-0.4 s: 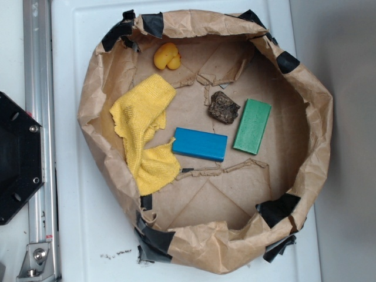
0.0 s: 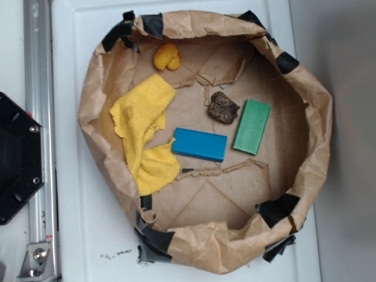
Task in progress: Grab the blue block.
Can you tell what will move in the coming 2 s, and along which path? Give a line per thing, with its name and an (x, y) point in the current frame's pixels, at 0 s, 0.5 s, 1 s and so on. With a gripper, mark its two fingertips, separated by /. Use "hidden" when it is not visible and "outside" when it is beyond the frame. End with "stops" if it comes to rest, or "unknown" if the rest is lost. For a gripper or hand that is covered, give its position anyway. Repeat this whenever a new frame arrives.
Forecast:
blue block: (200, 144) (200, 144) (200, 144) hidden (192, 145)
black robot gripper: outside (183, 106)/(178, 166) (204, 114)/(199, 169) (201, 129)/(197, 161) (194, 128)/(189, 162)

